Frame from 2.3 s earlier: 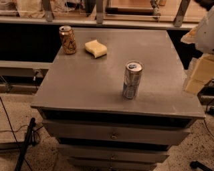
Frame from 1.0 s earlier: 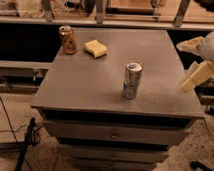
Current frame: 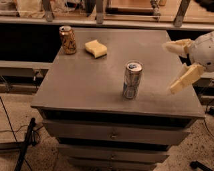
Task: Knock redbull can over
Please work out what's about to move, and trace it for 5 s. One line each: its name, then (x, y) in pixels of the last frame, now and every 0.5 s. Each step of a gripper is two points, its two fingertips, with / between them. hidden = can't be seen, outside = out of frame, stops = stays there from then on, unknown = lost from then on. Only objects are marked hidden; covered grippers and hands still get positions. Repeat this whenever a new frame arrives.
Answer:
silver and blue Red Bull can: (132, 80) (132, 80) (132, 80) (132, 80) (132, 80) (132, 80) (132, 80) (132, 80) (131, 81) (130, 82) (126, 78)
robot gripper: (163, 46)/(167, 92) (148, 48)/(150, 93) (138, 53)/(135, 96) (136, 56)/(133, 97) (136, 59)/(134, 98) (137, 59)/(134, 98) (136, 64)/(131, 92) (133, 69)/(126, 84) (131, 70)/(125, 83) (130, 71)/(124, 85) (124, 68)/(119, 80)

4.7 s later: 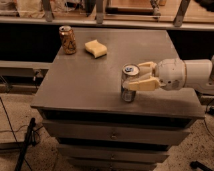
silver and blue Red Bull can: (129, 83) (124, 75) (118, 68) (115, 66) (118, 67) (120, 67) (117, 66) (119, 68) (118, 67) (118, 67) (121, 71)
robot gripper: (130, 72)/(124, 85) (121, 66)/(117, 78) (112, 61)/(111, 71) (107, 62)/(106, 71) (111, 63)/(110, 74) (113, 65)/(113, 76) (112, 64)/(112, 75) (113, 66)/(114, 77) (113, 65)/(114, 75) (112, 63)/(114, 75) (113, 60)/(117, 78)

